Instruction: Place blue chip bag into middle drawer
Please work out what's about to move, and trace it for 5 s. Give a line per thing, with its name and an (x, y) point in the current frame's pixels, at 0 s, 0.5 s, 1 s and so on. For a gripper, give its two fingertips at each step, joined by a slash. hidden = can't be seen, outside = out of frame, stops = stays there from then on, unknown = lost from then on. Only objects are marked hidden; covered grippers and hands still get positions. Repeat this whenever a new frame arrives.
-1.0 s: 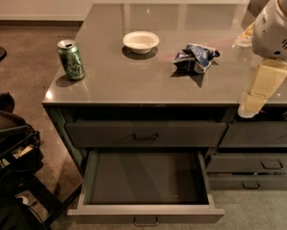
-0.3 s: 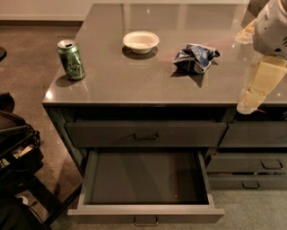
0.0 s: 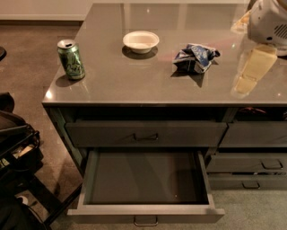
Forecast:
blue chip bag: (196, 59) (196, 59) (196, 59) (196, 59) (196, 59) (195, 59) (194, 59) (193, 59) (198, 58) (219, 51) (226, 68)
robot gripper: (238, 95)/(231, 30) (220, 80)/(215, 25) (201, 72)/(198, 24) (189, 75)/(188, 31) (181, 82)/(181, 43) (178, 76)/(178, 50) (177, 73)/(177, 54) (177, 70)/(177, 56) (180, 66)/(179, 54) (193, 52)/(196, 40) (197, 63)/(201, 52)

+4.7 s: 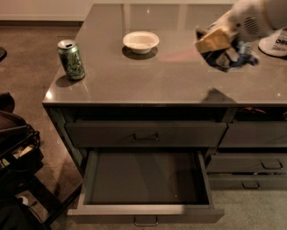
blue chip bag: (226, 49) (226, 77) (226, 105) (219, 134) (200, 164) (183, 182) (171, 183) (165, 185) (160, 187) stops
robot gripper: (198, 47)/(201, 35) (196, 70)/(200, 60) (195, 94)/(199, 85) (189, 120)/(194, 112) (175, 148)/(181, 142) (163, 167)/(168, 163) (153, 170)/(158, 166) (147, 173)/(152, 169) (141, 176)/(145, 172) stops

